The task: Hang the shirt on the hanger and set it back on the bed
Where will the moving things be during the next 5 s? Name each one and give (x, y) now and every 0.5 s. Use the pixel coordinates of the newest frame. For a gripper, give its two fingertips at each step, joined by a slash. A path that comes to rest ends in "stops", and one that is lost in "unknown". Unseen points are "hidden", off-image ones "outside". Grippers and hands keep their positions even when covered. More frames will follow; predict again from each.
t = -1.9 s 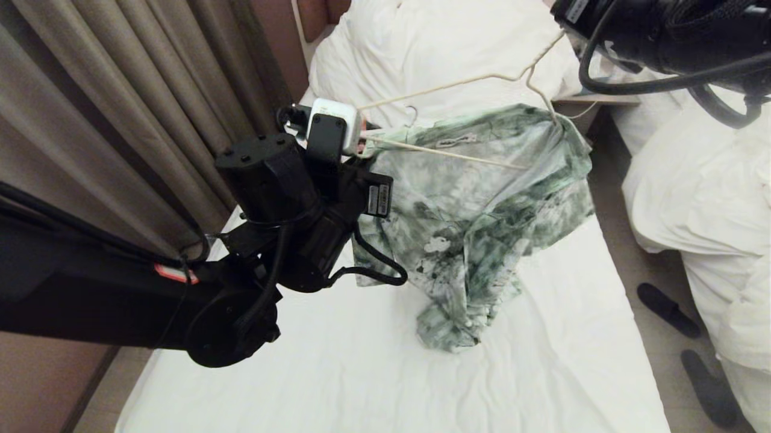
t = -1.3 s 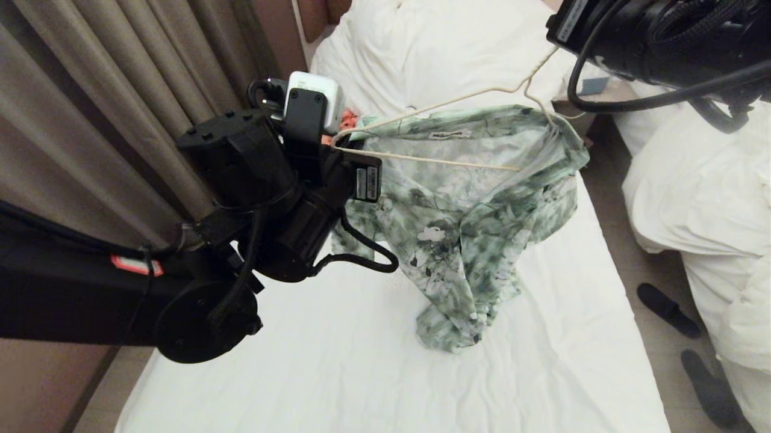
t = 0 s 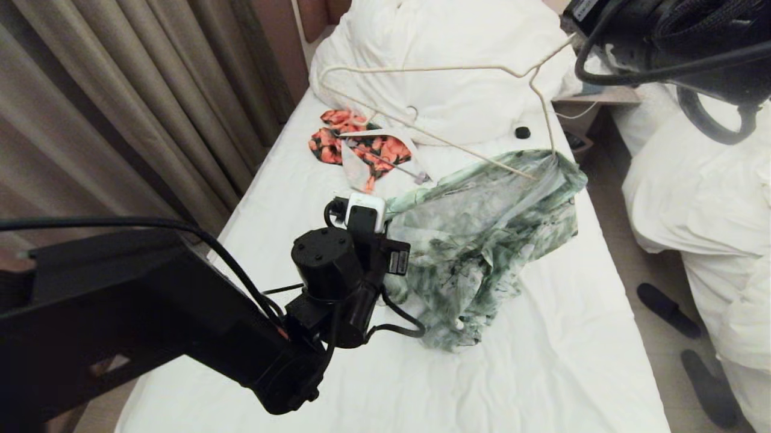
green tie-dye shirt: (478, 238) (474, 254) (462, 273) (455, 287) (450, 290) stops
thin cream hanger: (467, 111) (471, 100) (490, 105) (520, 126) (514, 171) (502, 217) (483, 265) (468, 302) stops
robot's left gripper: (384, 220)/(385, 220) (393, 230)/(393, 230) (373, 239)/(374, 239) (373, 258)/(374, 259) (355, 293)/(382, 306) (306, 309)/(309, 310) (246, 303)/(247, 303) (206, 292)/(207, 292) (193, 287)/(195, 287) (181, 270)/(182, 270) (127, 263)/(129, 263)
robot's right gripper: (568, 23)/(570, 25) outside outside (600, 29)/(603, 31) (576, 78)/(578, 80) (538, 147)/(540, 148) (503, 212)/(505, 212) (473, 242)/(477, 242) (460, 254)/(490, 253) (496, 259)/(497, 259) (573, 238)/(575, 238)

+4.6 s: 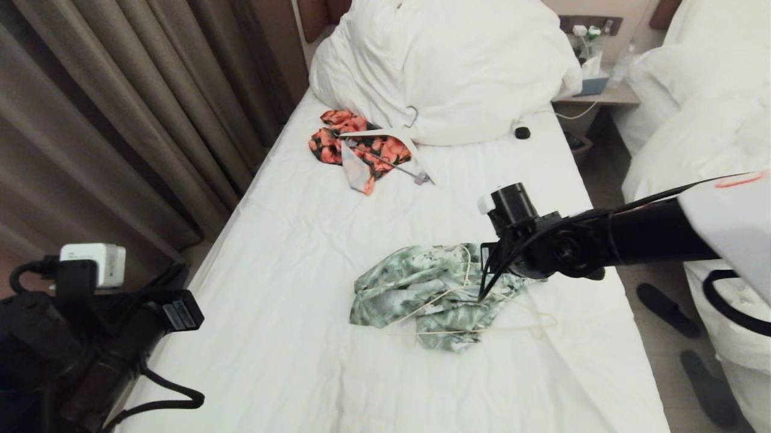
robot's left gripper: (183, 271)/(184, 271) (110, 263)/(111, 262) (86, 287)/(88, 286) (1, 372)/(2, 372) (3, 408)/(5, 408) outside outside stops
robot's right gripper: (507, 257)/(507, 257) (598, 236)/(599, 236) outside outside outside outside outside outside stops

